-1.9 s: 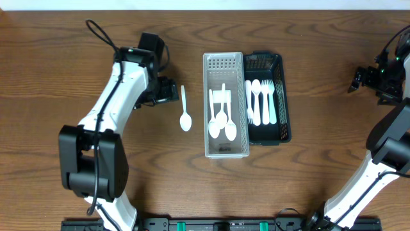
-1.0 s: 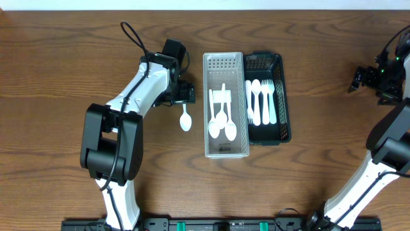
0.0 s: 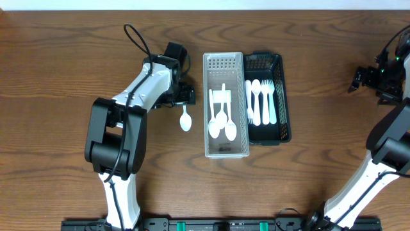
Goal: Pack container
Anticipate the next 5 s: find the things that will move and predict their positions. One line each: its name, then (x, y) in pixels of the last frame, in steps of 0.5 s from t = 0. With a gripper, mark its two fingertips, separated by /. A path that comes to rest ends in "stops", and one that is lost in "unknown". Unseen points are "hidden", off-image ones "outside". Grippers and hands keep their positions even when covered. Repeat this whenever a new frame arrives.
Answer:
white plastic spoon: (185, 110) (185, 110) (185, 110) (182, 110) (179, 110) (198, 97) (218, 99) (229, 112) (229, 108) stops
robot's left gripper: (161, 105)/(188, 103) (164, 106)/(191, 105) (166, 108)/(193, 106) (175, 108)/(184, 107) (179, 106)/(179, 106) (181, 79)/(182, 79) (228, 85)/(231, 86) (210, 77)/(240, 79) (148, 66)/(184, 64) (107, 139)/(147, 132) (101, 154)/(141, 147)

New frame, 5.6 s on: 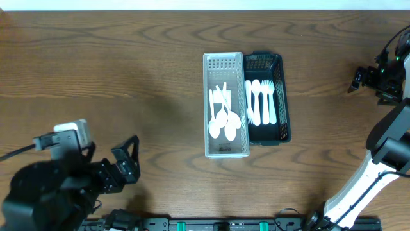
robot's left gripper: (94, 139)/(134, 133) (88, 134)/(128, 131) (93, 129)/(132, 128) (97, 131)/(134, 130) stops
robot's right gripper: (349, 91)/(379, 102) (350, 91)/(379, 102) (349, 91)/(379, 102) (349, 91)/(379, 102) (349, 91)/(379, 102) (349, 91)/(379, 102) (349, 91)/(379, 102) (349, 91)/(379, 102) (350, 89)/(380, 101) (357, 41)/(389, 50) (329, 39)/(369, 40)

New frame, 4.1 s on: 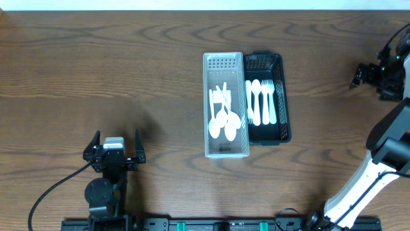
robot's right gripper: (352, 85)/(381, 96) (353, 25)/(388, 32) (334, 42)/(377, 42) (337, 82)/(386, 82) (323, 103)/(371, 98) (318, 111)/(366, 106) (316, 114)/(362, 110) (311, 118)/(355, 115) (307, 122)/(349, 118) (301, 127)/(339, 123) (300, 129)/(337, 126)

